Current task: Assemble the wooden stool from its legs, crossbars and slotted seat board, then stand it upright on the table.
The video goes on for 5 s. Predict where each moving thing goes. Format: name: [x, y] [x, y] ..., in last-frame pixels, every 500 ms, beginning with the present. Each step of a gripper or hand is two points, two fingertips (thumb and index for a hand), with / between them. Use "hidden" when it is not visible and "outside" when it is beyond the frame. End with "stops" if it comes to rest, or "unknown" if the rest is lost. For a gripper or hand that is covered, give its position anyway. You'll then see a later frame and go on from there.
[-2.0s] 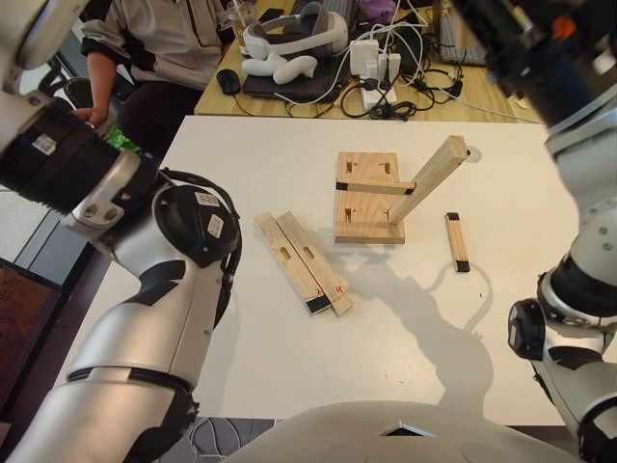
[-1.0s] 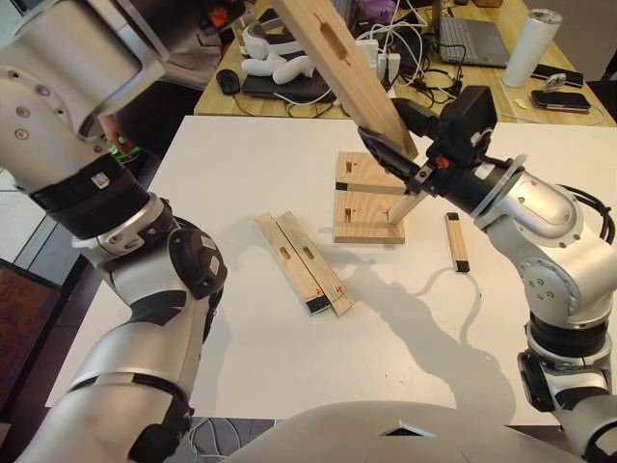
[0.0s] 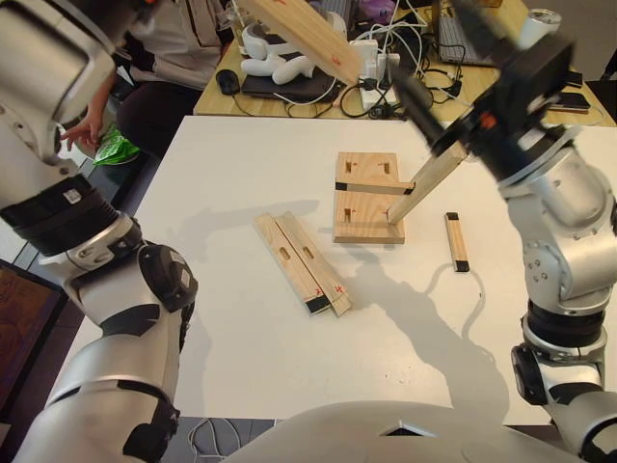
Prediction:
slotted wooden seat board: [369, 197] [369, 197] [369, 197] [368, 198] [367, 200] [367, 201] [368, 203] [371, 205] [375, 206] [379, 207] [382, 207]
wooden stool leg: [428, 179] [428, 179] [427, 180] [426, 180] [423, 183] [420, 186] [415, 189] [415, 194] [416, 198] [419, 198] [427, 191]
wooden stool leg: [281, 14] [272, 165] [283, 172] [294, 180] [304, 181] [311, 178] [309, 179] [313, 178] [319, 177] [324, 175] [331, 173]
left gripper: outside [218, 125]/[245, 123] [233, 135]/[259, 132] [248, 144]/[273, 141] [267, 143]/[292, 141] [284, 139]/[308, 141] [281, 141]/[304, 145] [287, 141]/[310, 147] [297, 139]/[319, 147] [306, 136]/[327, 145] [313, 132]/[333, 142]
right gripper: [389, 66]/[453, 0] [565, 25]/[607, 57] [520, 92]/[556, 114] [475, 159]/[505, 171] [409, 220]/[446, 205] [387, 243]/[427, 223] [387, 248]/[427, 228] [387, 248]/[427, 229] [385, 249]/[425, 230] [378, 227]/[418, 212] [361, 173]/[401, 165]
hand on the left: [94, 144]/[62, 139] [127, 145]/[128, 158] [90, 132]/[82, 139] [54, 120]/[36, 120] [113, 143]/[108, 151] [132, 150]/[130, 159] stops

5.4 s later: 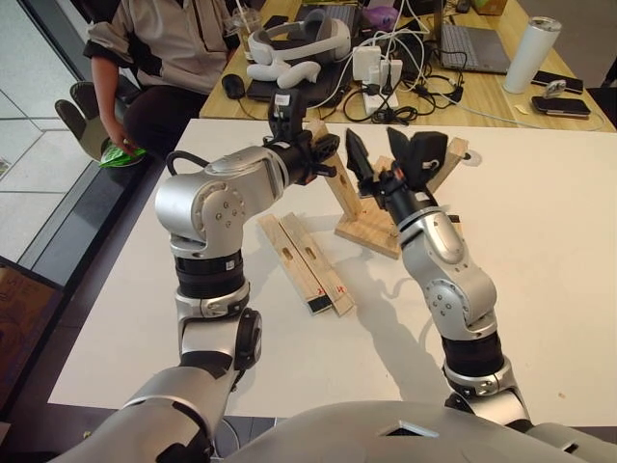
wooden stool leg: [433, 186] [432, 195] [431, 205] [431, 205] [432, 205] [435, 204] [436, 202] [433, 199] [427, 197] stops
left gripper: [318, 129]/[338, 139] [322, 131]/[343, 141] [326, 132]/[348, 144] [326, 131]/[349, 143] [328, 132]/[351, 145] [334, 140]/[356, 153] [333, 132]/[356, 142] [330, 56]/[364, 69] [351, 12]/[384, 20] [351, 27]/[378, 31] [333, 59]/[356, 63]
right gripper: [348, 129]/[389, 127] [390, 144]/[436, 141] [432, 158]/[483, 155] [433, 165]/[470, 162] [435, 169]/[464, 166] [439, 167]/[467, 165] [441, 164]/[469, 163] [437, 162]/[464, 159] [431, 161]/[459, 157] [430, 159]/[458, 155] [431, 156]/[460, 150]

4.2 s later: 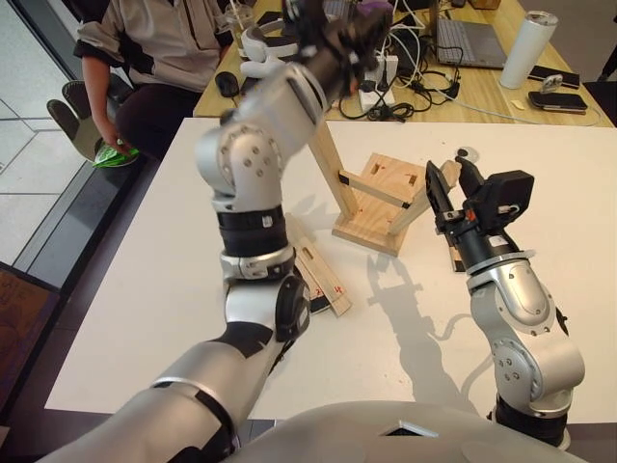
slotted wooden seat board: [380, 204] [379, 203] [378, 203] [379, 202] [385, 200] [391, 199] [395, 198] stops
wooden stool leg: [425, 197] [426, 195] [427, 193] [432, 189] [445, 185] [457, 180] [468, 176] [468, 176] [469, 179] stops
wooden stool leg: [332, 165] [332, 167] [333, 169] [334, 171] [345, 174] [357, 177] [366, 179] stops
wooden crossbar with black ends: [375, 189] [376, 189] [376, 189] [380, 189] [390, 188] [400, 188] [409, 187] [409, 187] [409, 189] stops
left gripper: [362, 9]/[391, 12] [344, 40]/[369, 44] [326, 71]/[347, 76] [301, 21]/[320, 19] [282, 40]/[303, 38] [262, 59]/[285, 56] [249, 74]/[273, 71] [260, 75]/[285, 73] stops
right gripper: [429, 161]/[457, 157] [430, 158]/[459, 153] [431, 155]/[461, 149] [447, 56]/[507, 41] [425, 93]/[477, 82] [402, 131]/[447, 123] [386, 158]/[423, 153] [397, 142]/[424, 140] [397, 148]/[424, 147] [397, 155]/[423, 154] [392, 123]/[421, 122]
hand on the left: [129, 144]/[127, 153] [130, 145]/[128, 154] [130, 146]/[128, 155] [130, 146]/[128, 155] [130, 146]/[128, 155] [130, 146]/[128, 155] [130, 146]/[128, 155] [130, 146]/[128, 155] [85, 123]/[85, 133] [41, 101]/[42, 111] [4, 83]/[7, 95]

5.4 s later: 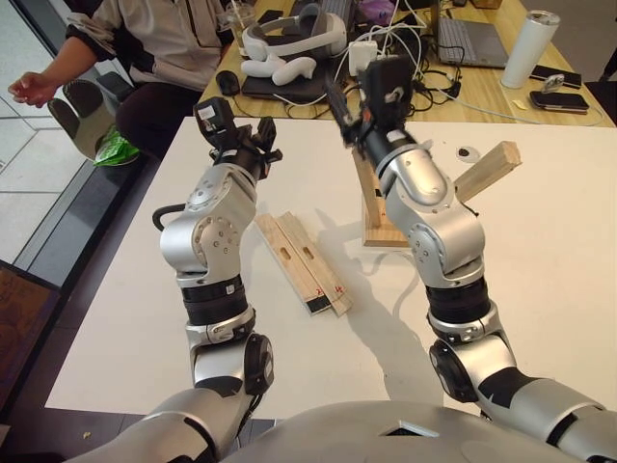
slotted wooden seat board: [396, 200] [385, 194] [379, 194] [373, 195] [372, 196] [371, 194] [370, 183] [370, 171] [346, 154] [335, 150] [336, 148]
wooden stool leg: [470, 182] [460, 168] [447, 172] [435, 176] [432, 176] [430, 177] [428, 181] [427, 186] [341, 135] [308, 118] [308, 122]
wooden stool leg: [366, 180] [362, 178] [348, 176] [334, 174] [330, 174] [328, 171] [332, 159] [335, 147] [293, 103] [276, 91] [277, 88]
wooden crossbar with black ends: [411, 192] [405, 184] [393, 185] [382, 186] [379, 186] [377, 185] [377, 181] [377, 176] [317, 125] [292, 109] [293, 109]
left gripper: [245, 122]/[269, 118] [230, 123]/[255, 119] [265, 137]/[286, 135] [299, 152]/[318, 151] [299, 163]/[318, 162] [294, 166]/[312, 164] [272, 136]/[288, 135] [249, 106]/[263, 107] [243, 95]/[256, 95] [282, 42]/[309, 41] [294, 72]/[321, 83]
right gripper: [327, 77]/[362, 69] [370, 3]/[407, 0] [411, 85]/[438, 80] [451, 168]/[469, 160] [446, 173]/[463, 166] [442, 175]/[456, 168] [439, 161]/[452, 157] [437, 147]/[448, 145] [439, 109]/[450, 107] [455, 111]/[467, 109] [458, 118]/[470, 117]
hand on the left: [10, 89]/[14, 99] [132, 141]/[128, 149] [111, 123]/[110, 136] [91, 104]/[92, 123] [115, 128]/[114, 141] [134, 147]/[131, 155] [133, 150]/[131, 158] [132, 153]/[130, 161] [131, 149]/[129, 157] [146, 141]/[144, 151] [141, 158]/[142, 170]
hand on the right: outside outside outside outside outside outside outside outside outside [174, 97]/[181, 108] [255, 85]/[274, 87]

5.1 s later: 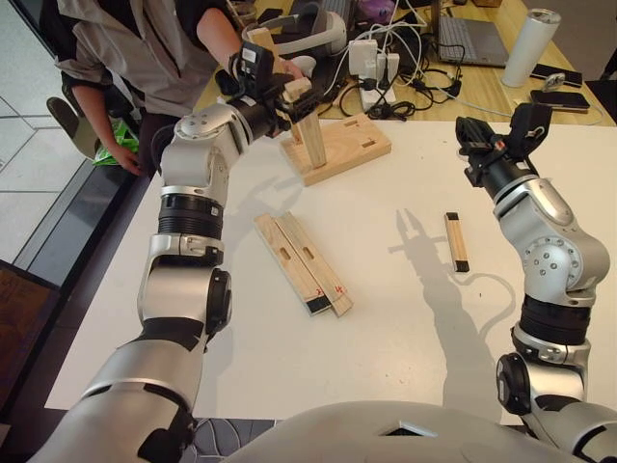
slotted wooden seat board: [336, 148] [353, 167] [373, 190] [378, 196] [378, 210] [380, 216] [380, 222] stops
wooden stool leg: [308, 123] [314, 137] [316, 125] [339, 113] [335, 124] [335, 130] stops
wooden stool leg: [278, 87] [304, 97] [377, 100] [418, 108] [416, 119] [417, 126] stops
wooden crossbar with black ends: [293, 109] hidden [349, 121] [378, 120] [376, 132] [377, 138] stops
left gripper: [294, 83]/[321, 96] [292, 83]/[320, 96] [233, 44]/[264, 45] [290, 94]/[323, 92] [288, 110]/[323, 115] [288, 138]/[319, 150] [271, 180]/[297, 193] [265, 229]/[287, 242] [258, 252]/[279, 267] [264, 233]/[284, 247] [273, 220]/[295, 231]
right gripper: [458, 120]/[469, 118] [451, 133]/[462, 130] [408, 185]/[416, 178] [345, 193]/[352, 186] [357, 215]/[364, 209] [364, 174]/[372, 171] [390, 223]/[400, 219] [402, 172]/[423, 171] [415, 159]/[435, 159] [408, 163]/[429, 163] [466, 244]/[485, 247]
hand on the left: [139, 162]/[141, 175] [129, 192]/[131, 205] outside [128, 201]/[127, 210] [126, 167]/[126, 177] [119, 152]/[115, 160] [112, 141]/[101, 146] [164, 133]/[162, 143] [169, 134]/[167, 144] [171, 133]/[169, 143] [103, 96]/[105, 111]
hand on the right: [275, 82]/[297, 82] [302, 100]/[326, 103] [349, 105]/[364, 117] [276, 76]/[276, 95] [138, 109]/[146, 119] outside outside outside outside outside outside

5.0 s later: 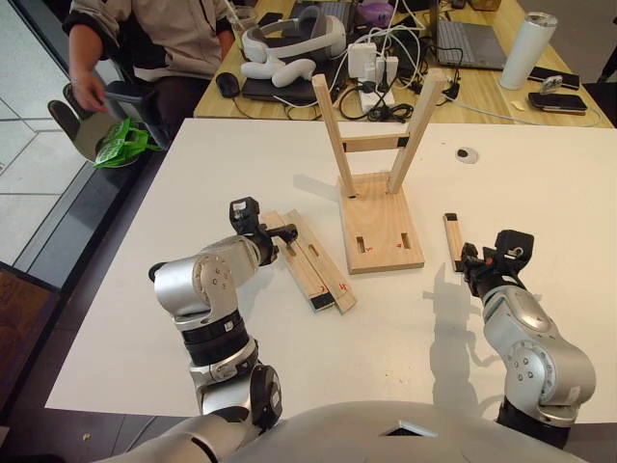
wooden crossbar with black ends: [456, 242] [456, 242] [455, 240] [452, 231] [446, 223] [421, 188] [395, 152] [369, 124] [346, 128] [348, 131] [342, 143]
left gripper: [273, 220]/[295, 231] [267, 200]/[290, 210] [275, 198]/[297, 207] [283, 201]/[304, 210] [293, 196]/[313, 203] [310, 161]/[331, 168] [327, 127]/[350, 133] [340, 99]/[364, 105] [339, 101]/[362, 106] [345, 113]/[365, 116] [340, 129]/[359, 133]
right gripper: [466, 244]/[485, 247] [471, 273]/[490, 274] [455, 272]/[476, 270] [436, 253]/[461, 251] [430, 240]/[454, 240] [413, 216]/[435, 212] [397, 191]/[416, 185] [379, 173]/[396, 164] [359, 180]/[377, 169] [359, 185]/[376, 173] [366, 197]/[384, 179]
hand on the left: [103, 96]/[105, 111] [145, 140]/[144, 151] [156, 147]/[155, 158] [155, 147]/[153, 158] [153, 143]/[151, 152] [155, 142]/[153, 152] [158, 142]/[156, 152] stops

